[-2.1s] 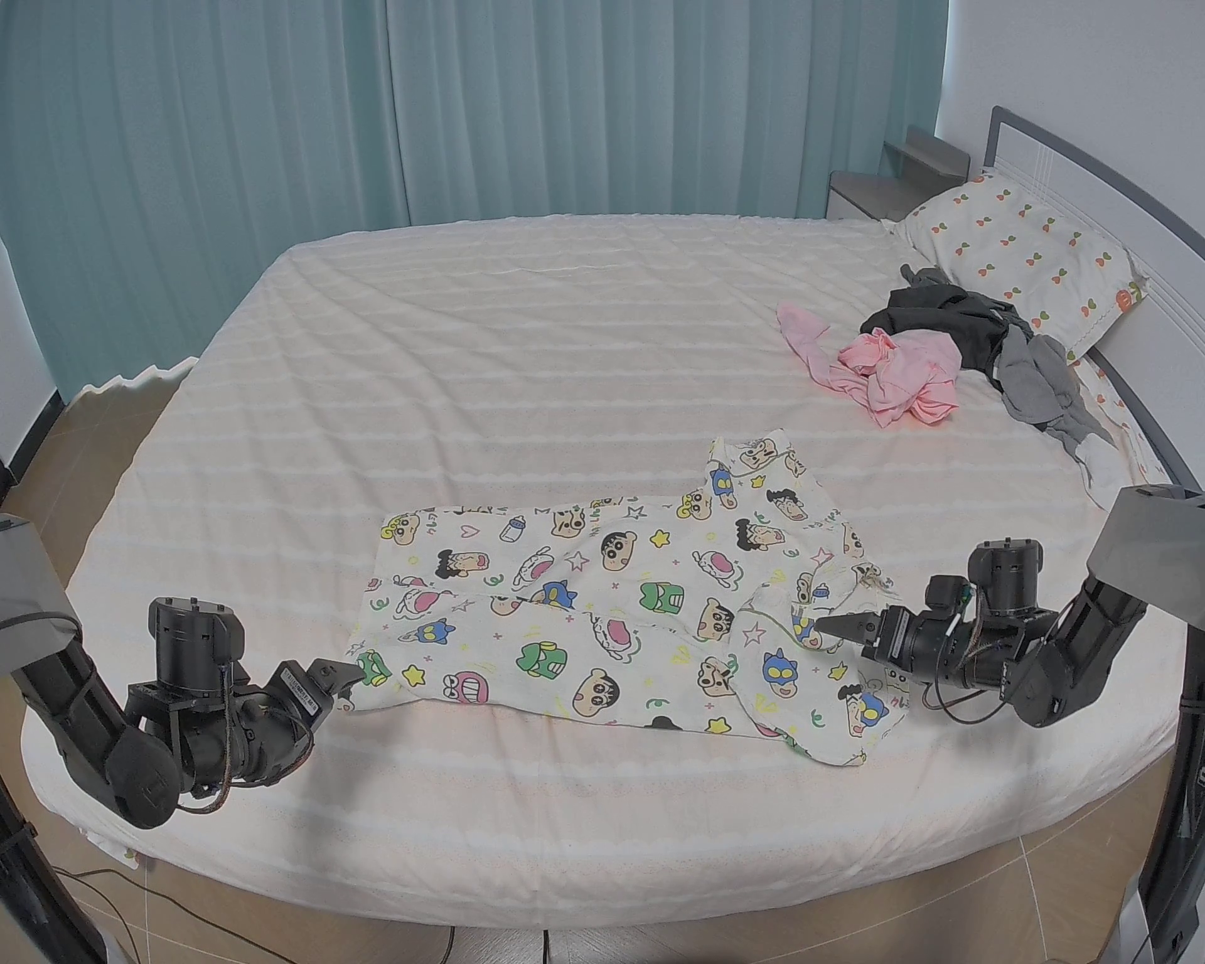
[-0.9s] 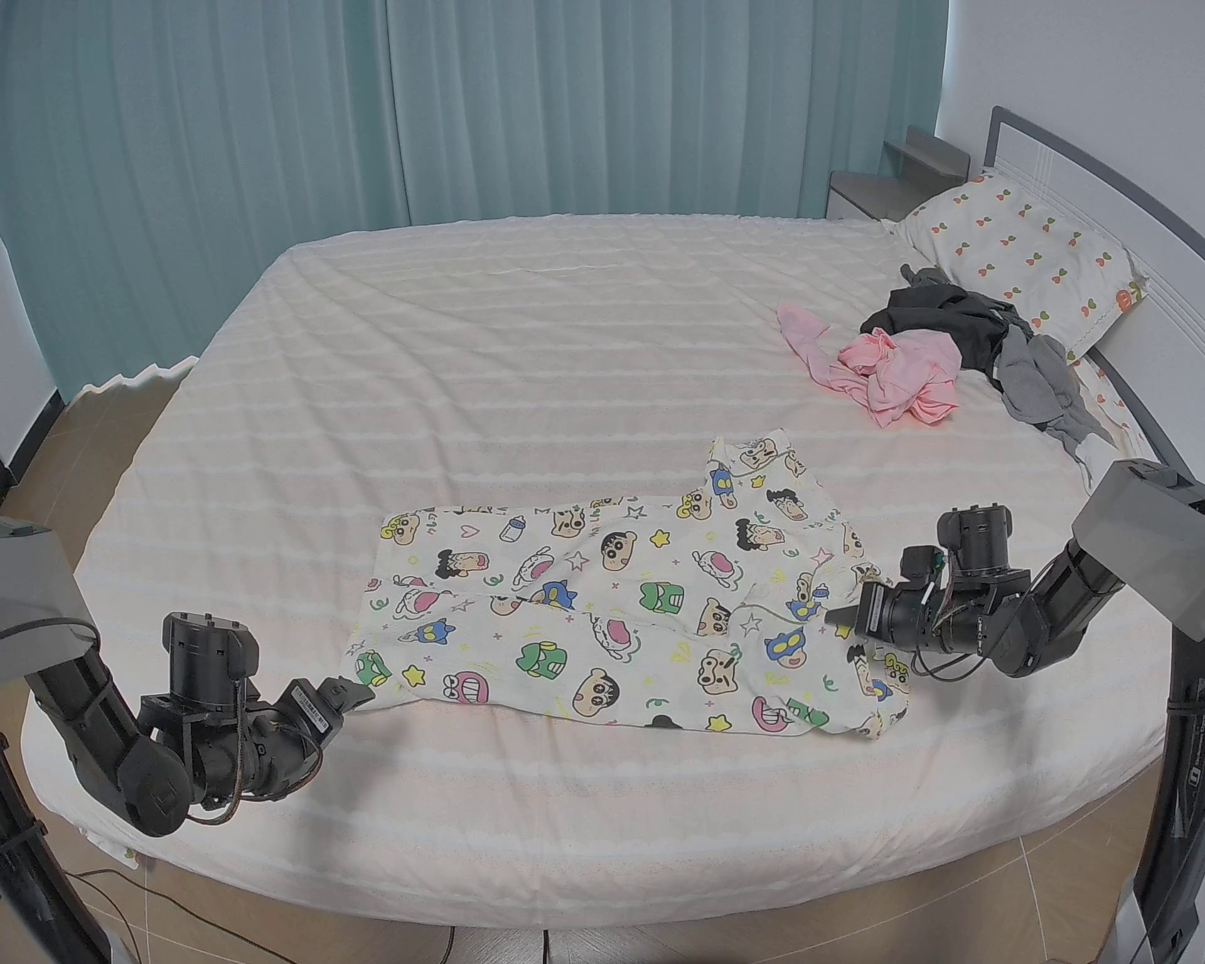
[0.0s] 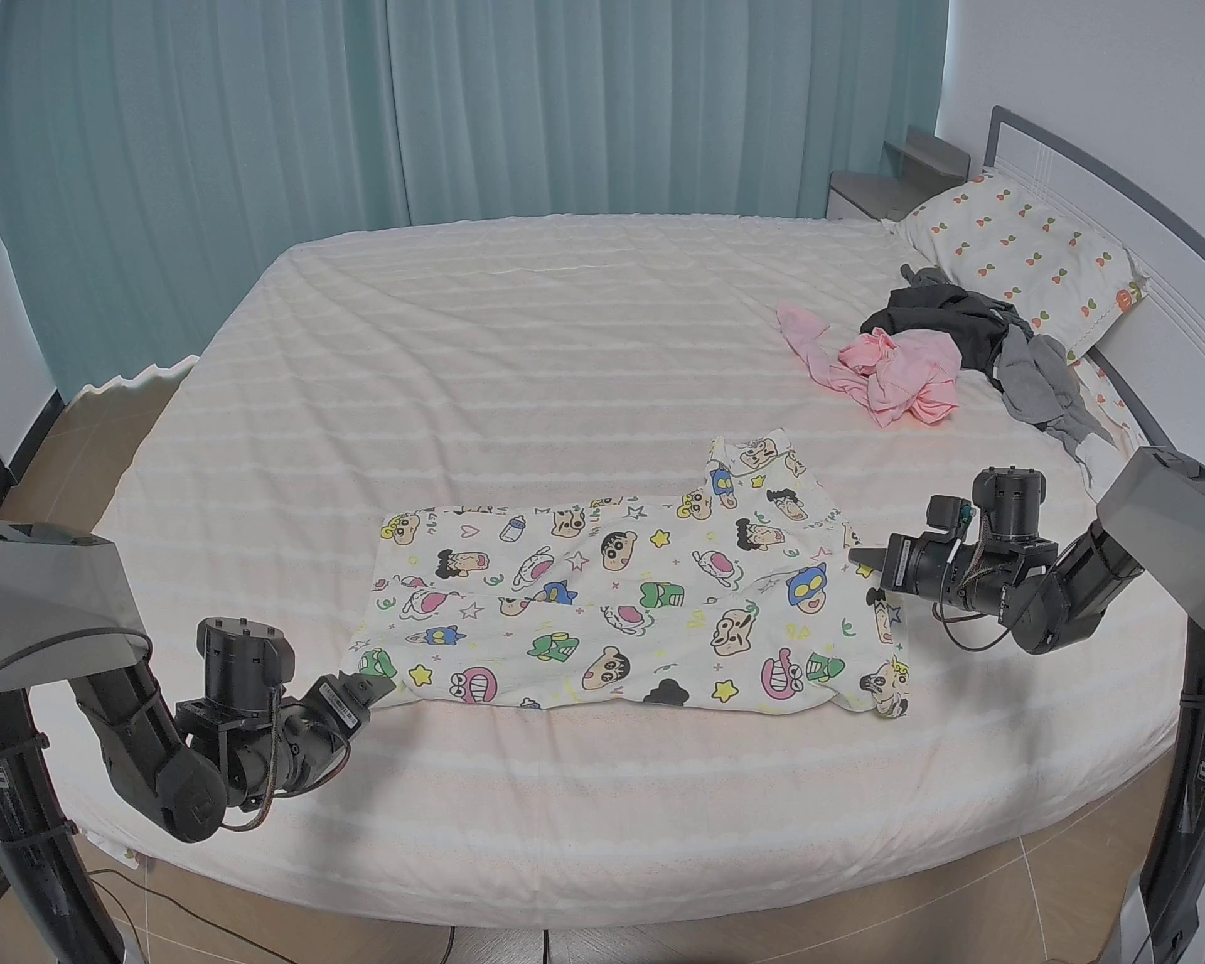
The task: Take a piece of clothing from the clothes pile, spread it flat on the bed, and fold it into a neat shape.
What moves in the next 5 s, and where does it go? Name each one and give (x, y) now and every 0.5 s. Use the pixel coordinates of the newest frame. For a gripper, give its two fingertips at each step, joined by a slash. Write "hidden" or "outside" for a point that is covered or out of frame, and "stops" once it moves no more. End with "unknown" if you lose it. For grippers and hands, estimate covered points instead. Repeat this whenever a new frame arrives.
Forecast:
white cartoon-print shirt: (640, 597) (640, 598) (641, 615) (643, 655) (644, 677) (644, 679) (644, 680) (644, 682) (644, 686) stops
robot's left gripper: (335, 745)/(389, 686) (325, 688)/(395, 646) (327, 666)/(397, 621) (321, 706)/(405, 693) (340, 720)/(426, 722) (343, 756)/(428, 764) (346, 767)/(430, 777) (346, 772)/(430, 782) (349, 781)/(434, 793) stops
robot's right gripper: (851, 554)/(853, 555) (839, 560)/(841, 561) (835, 563)/(838, 564) (840, 591)/(842, 591) (844, 621)/(847, 621) (835, 643)/(837, 641) (818, 603)/(821, 602) (819, 616)/(820, 615) (809, 692)/(810, 690) (808, 774)/(810, 772) (798, 860)/(828, 808)

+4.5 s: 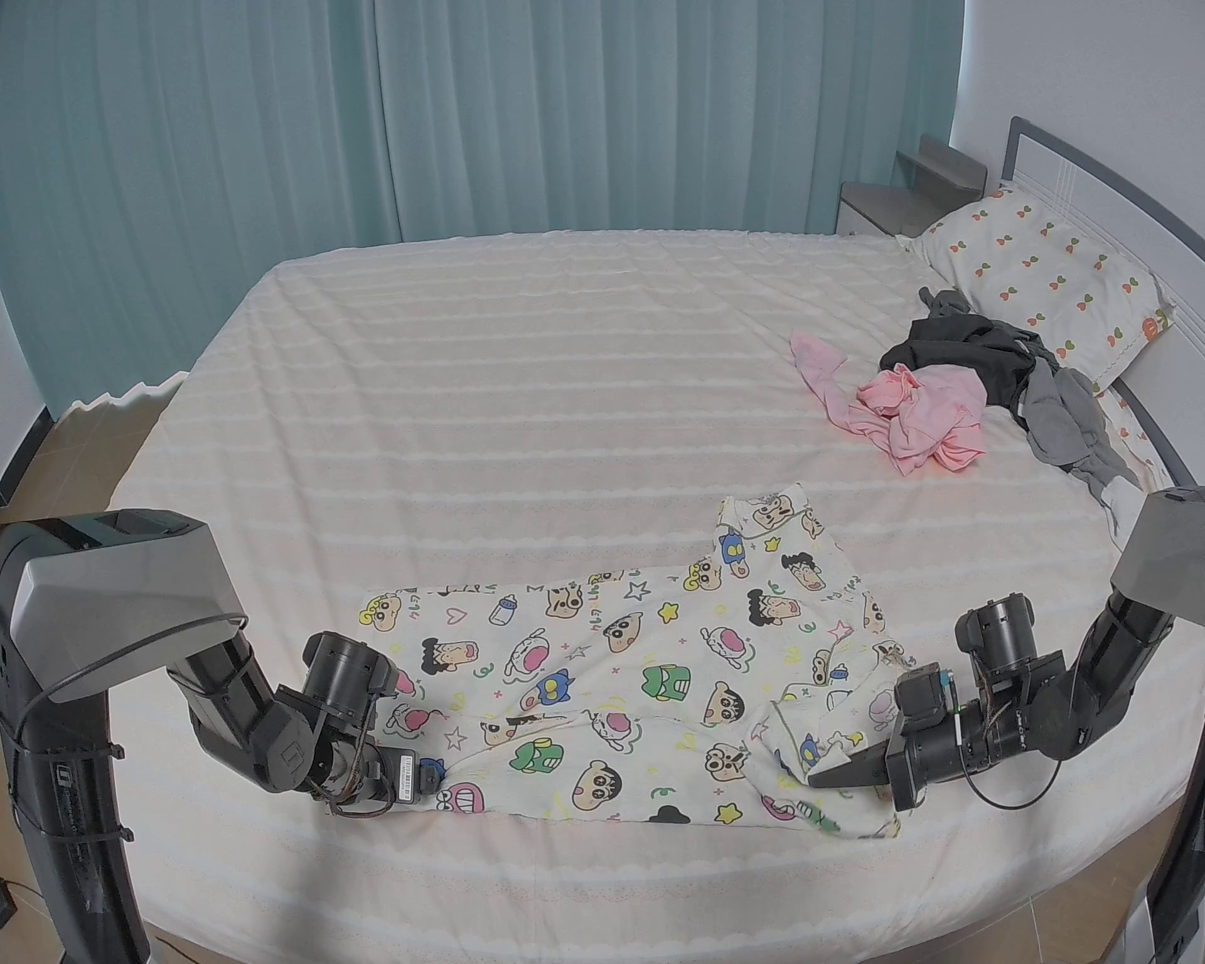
robot's left gripper: (350, 785)/(435, 797) (350, 787)/(435, 799) (350, 791)/(435, 803) (354, 797)/(439, 800) (355, 793)/(439, 790) (341, 784)/(423, 771) stops
robot's right gripper: (810, 780)/(811, 778) (798, 862)/(828, 810) (816, 874)/(849, 814) (846, 893)/(884, 837) (845, 745)/(893, 716) (784, 754)/(845, 736) (806, 755)/(817, 753) (804, 756)/(807, 755) (739, 840)/(807, 797) (754, 869)/(817, 824) (764, 775)/(829, 751)

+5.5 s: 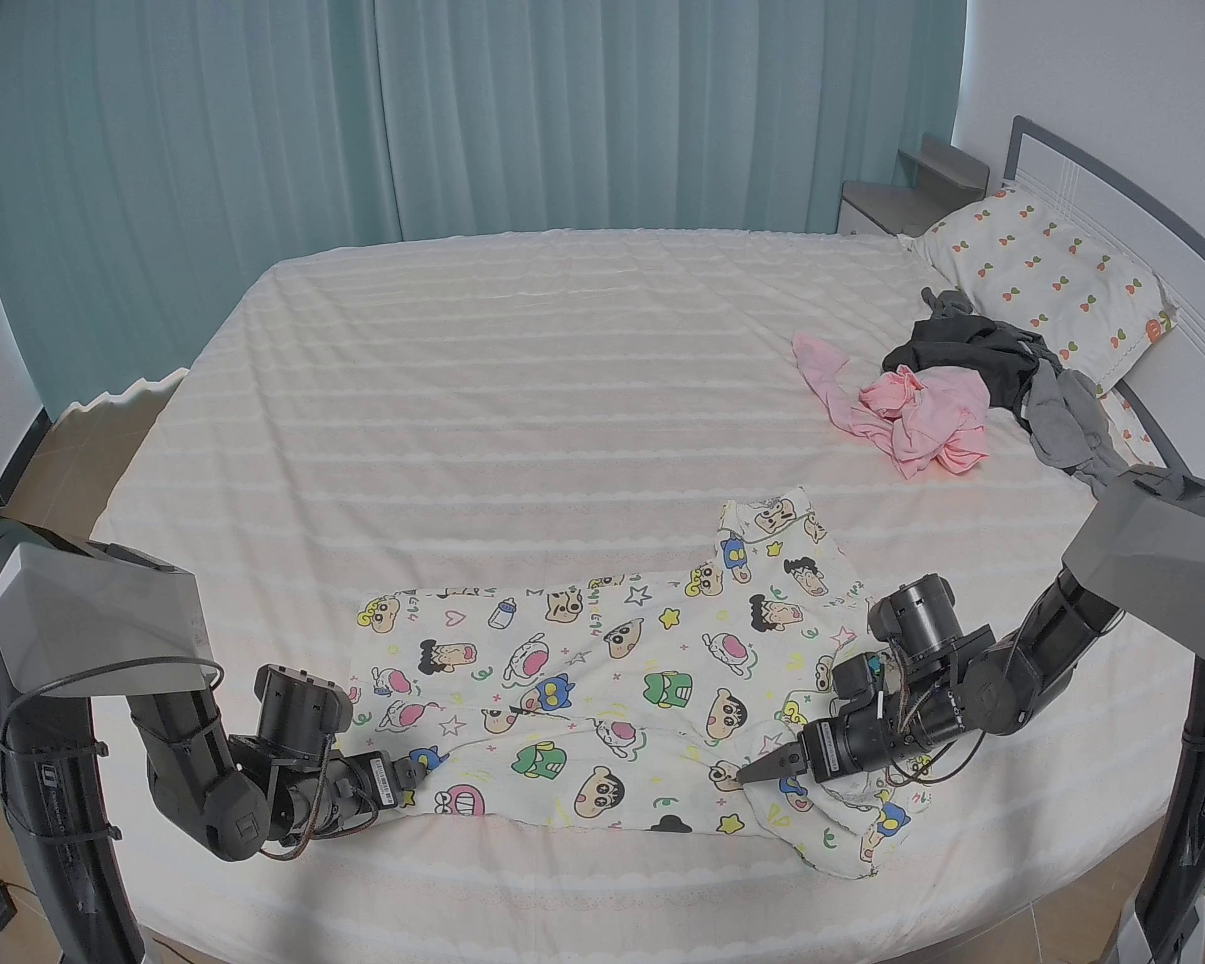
robot's left gripper: (339, 787)/(420, 772) (339, 786)/(420, 770) (339, 786)/(420, 770) (339, 786)/(420, 771) (340, 785)/(420, 768) (340, 785)/(421, 768) (340, 785)/(420, 767) (347, 780)/(425, 758) (340, 753)/(407, 720) (328, 731)/(373, 682) (321, 721)/(363, 670)
robot's right gripper: (739, 776)/(804, 765) (726, 795)/(782, 786) (706, 873)/(765, 848) (746, 808)/(804, 787) (719, 761)/(783, 752) (705, 871)/(773, 843) (738, 896)/(814, 861) (803, 875)/(875, 842) (804, 837)/(871, 800) (803, 873)/(869, 831) (833, 836)/(836, 834)

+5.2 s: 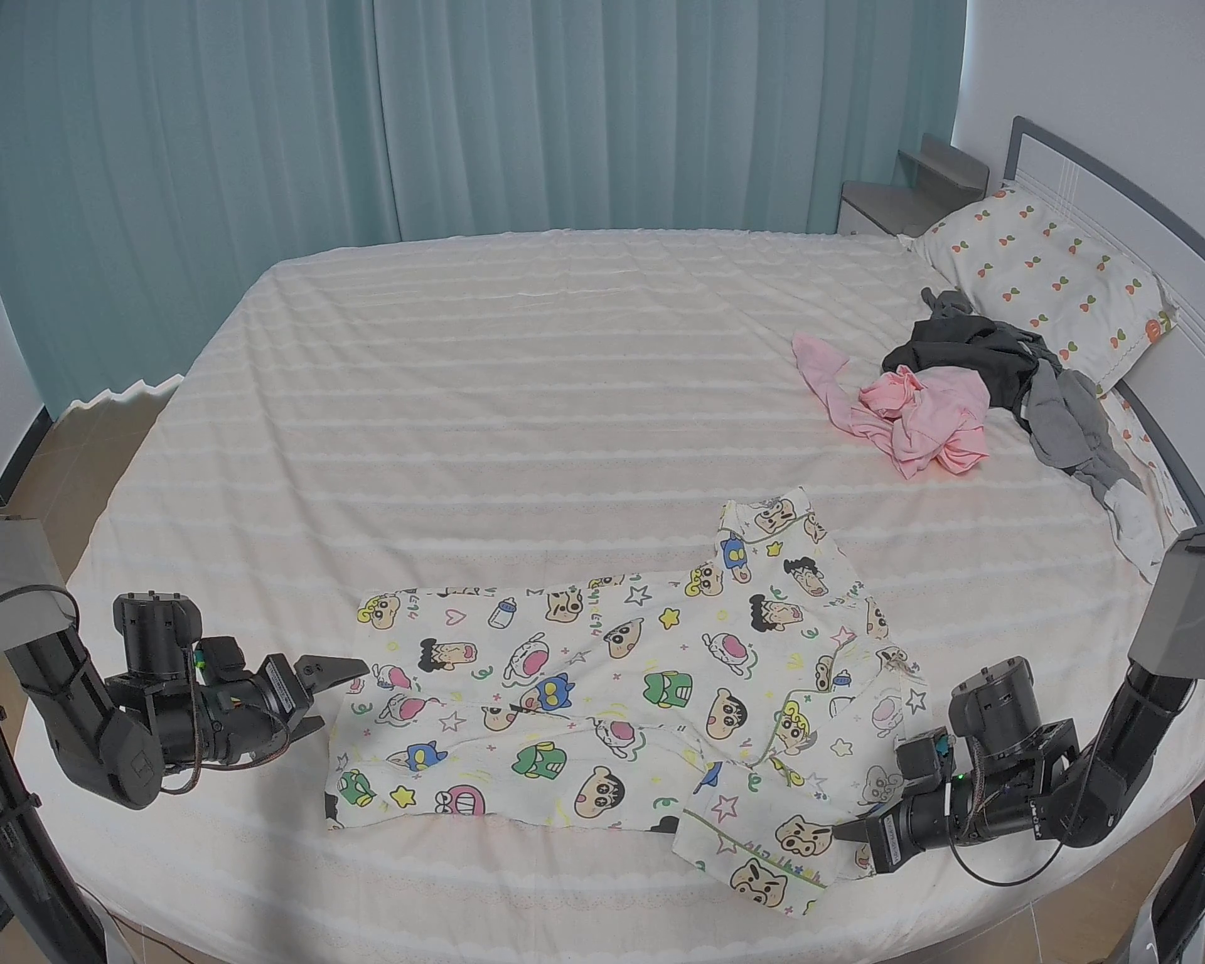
robot's left gripper: (321, 721)/(363, 670) (321, 721)/(363, 669) (321, 722)/(363, 671) (322, 724)/(364, 673) (322, 724)/(365, 674) (322, 724)/(365, 673) (323, 726)/(366, 675) (322, 727)/(365, 676) (296, 756)/(359, 738) (314, 715)/(380, 706) (328, 726)/(395, 720)
robot's right gripper: (835, 830)/(838, 828) (836, 764)/(839, 763) (843, 723)/(846, 722) (831, 714)/(861, 712) (808, 699)/(869, 689) (747, 758)/(815, 752) (788, 771)/(853, 775) (805, 779)/(866, 784) (829, 776)/(883, 773) (831, 804)/(884, 786) (829, 813)/(881, 792)

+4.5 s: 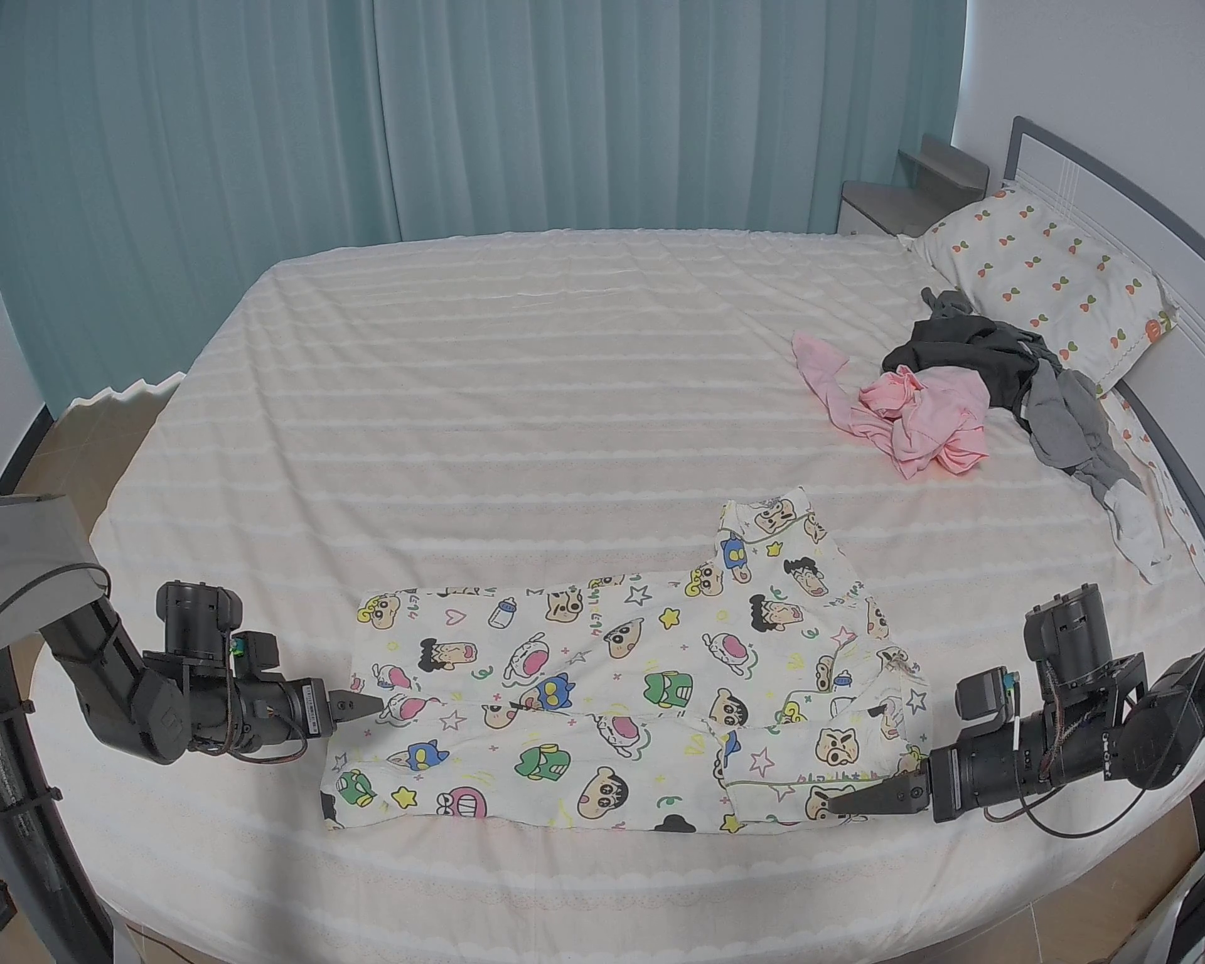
white cartoon-print shirt: (644, 697) (644, 697) (644, 697) (639, 698) (635, 700) (633, 700) (633, 700) (633, 700) (633, 700) (633, 706) (633, 719)
robot's left gripper: (314, 715)/(380, 706) (328, 726)/(395, 720) (354, 727)/(357, 727) (338, 753)/(342, 753) (321, 776)/(325, 777) (314, 747)/(317, 747) (306, 746)/(339, 749) (285, 711)/(357, 688) (303, 679)/(371, 640) (314, 663)/(381, 626) (317, 670)/(383, 629)

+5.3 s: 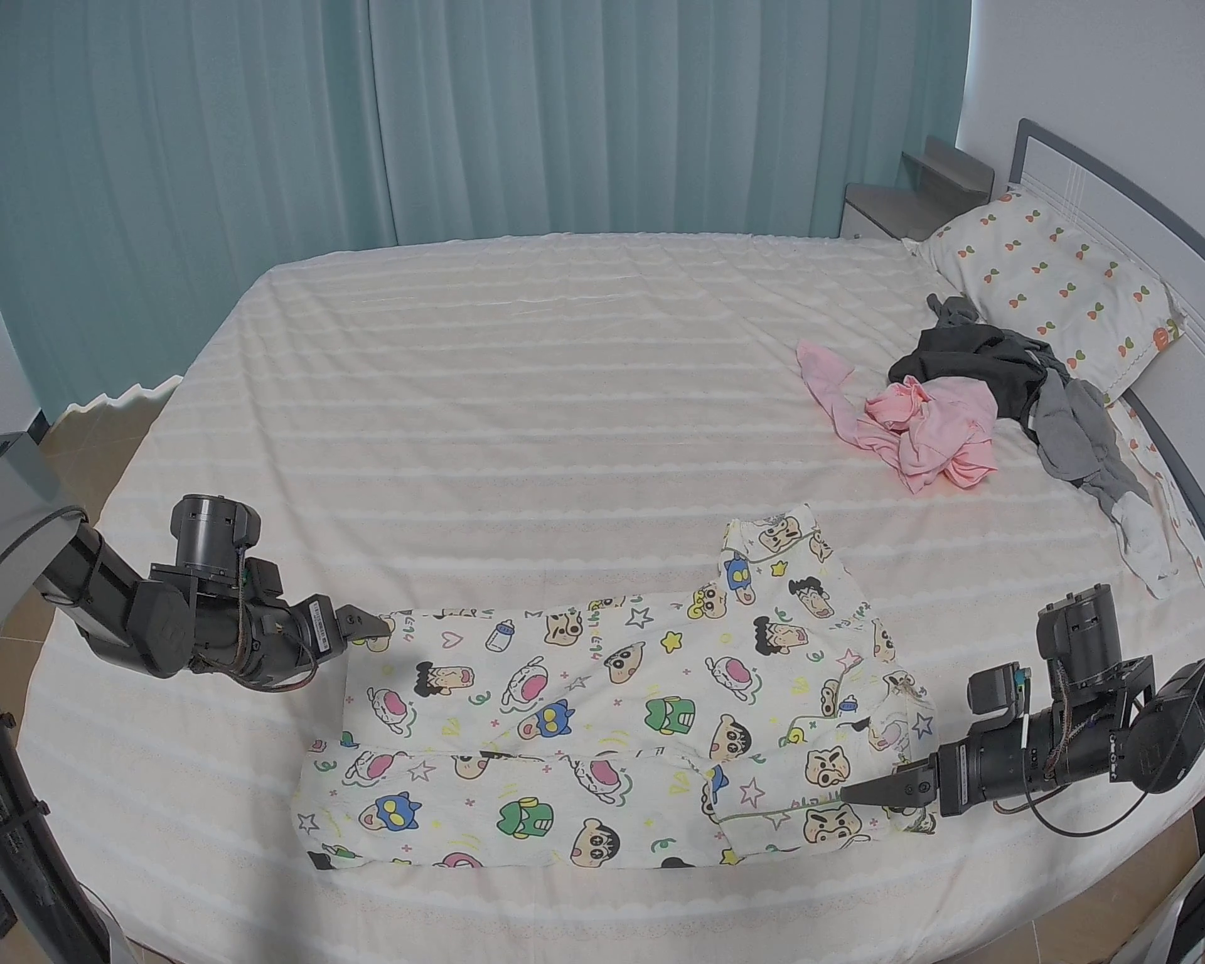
robot's left gripper: (318, 665)/(386, 634) (331, 644)/(401, 627) (359, 639)/(421, 621) (379, 610)/(382, 609) (361, 580)/(364, 579) (355, 569)/(358, 568) (354, 569)/(357, 568) (343, 559)/(347, 557) stops
robot's right gripper: (843, 793)/(899, 772) (843, 794)/(898, 773) (839, 789)/(895, 771) (841, 664)/(900, 661) (824, 585)/(885, 593) (785, 573)/(845, 582) (772, 579)/(799, 583) (796, 544)/(799, 545) (813, 535)/(815, 536) (794, 540)/(825, 551) (759, 566)/(800, 575)

